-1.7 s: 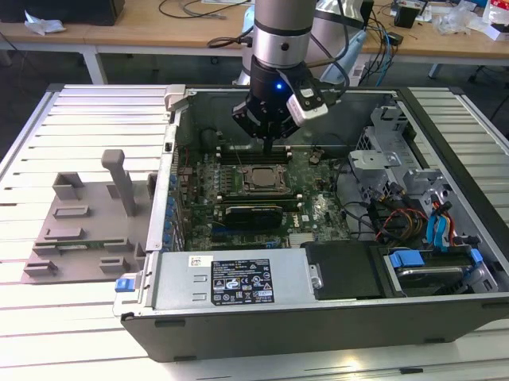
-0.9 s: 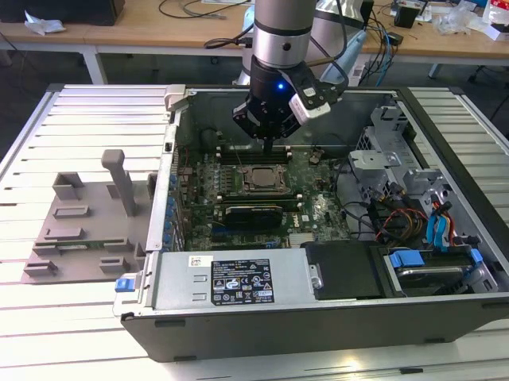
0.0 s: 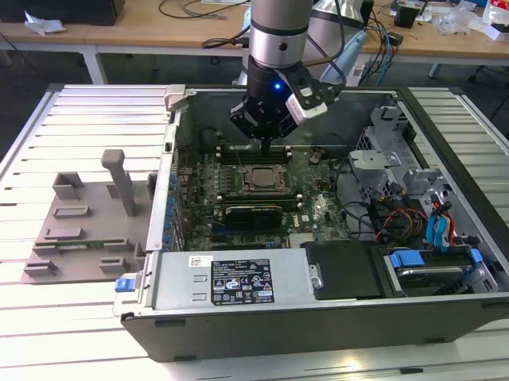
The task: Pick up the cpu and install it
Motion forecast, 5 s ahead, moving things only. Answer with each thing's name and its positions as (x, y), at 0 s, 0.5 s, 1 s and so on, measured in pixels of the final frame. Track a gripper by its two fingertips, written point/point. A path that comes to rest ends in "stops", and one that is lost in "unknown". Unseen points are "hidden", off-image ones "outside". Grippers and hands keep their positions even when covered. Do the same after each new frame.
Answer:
gripper: (263, 153)/(263, 153) (259, 153)/(259, 153) (258, 153)/(257, 153) (258, 153)/(257, 153) (258, 153)/(257, 153) (252, 153)/(252, 153) (249, 153)/(249, 153) (246, 152)/(246, 152) (245, 152)/(244, 152) stops

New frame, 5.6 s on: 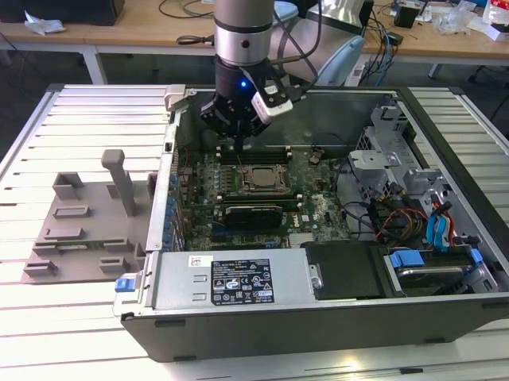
metal CPU socket lever: (238, 156) (238, 156) (238, 156) (238, 156) (239, 156) (242, 156) (245, 156) (252, 157) (258, 159) stops
gripper: (238, 152)/(238, 152) (236, 152)/(236, 152) (232, 151)/(232, 151) (225, 146)/(225, 146) (232, 144)/(232, 144) (236, 144)/(236, 144) (240, 144)/(240, 144) (244, 144)/(244, 144) stops

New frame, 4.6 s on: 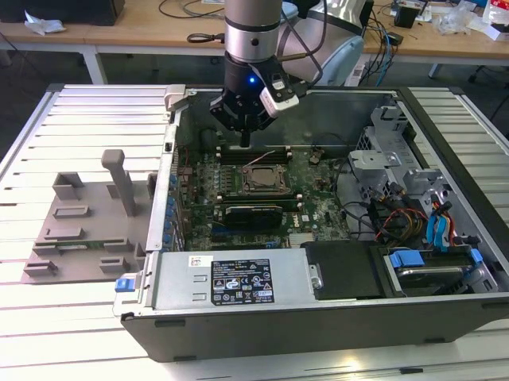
gripper: (245, 145)/(245, 145) (245, 145)/(245, 145) (245, 145)/(245, 145) (245, 151)/(244, 151) (245, 153)/(244, 153) (244, 155)/(244, 155) (244, 156)/(244, 156) (244, 158)/(244, 158) (247, 158)/(247, 158) (253, 159)/(252, 159) (256, 160)/(256, 160)

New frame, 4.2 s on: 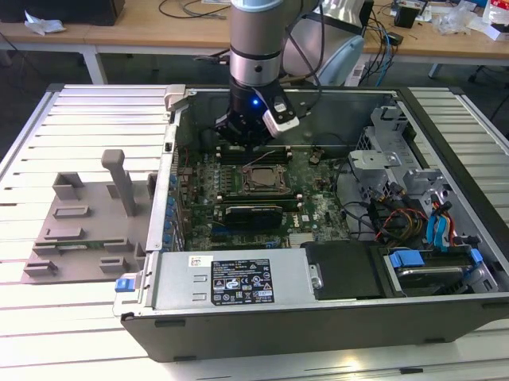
gripper: (249, 158)/(249, 158) (254, 159)/(254, 159) (258, 160)/(258, 160) (263, 162)/(263, 162) (267, 163)/(266, 163) (268, 165)/(267, 165) (270, 165)/(269, 165) stops

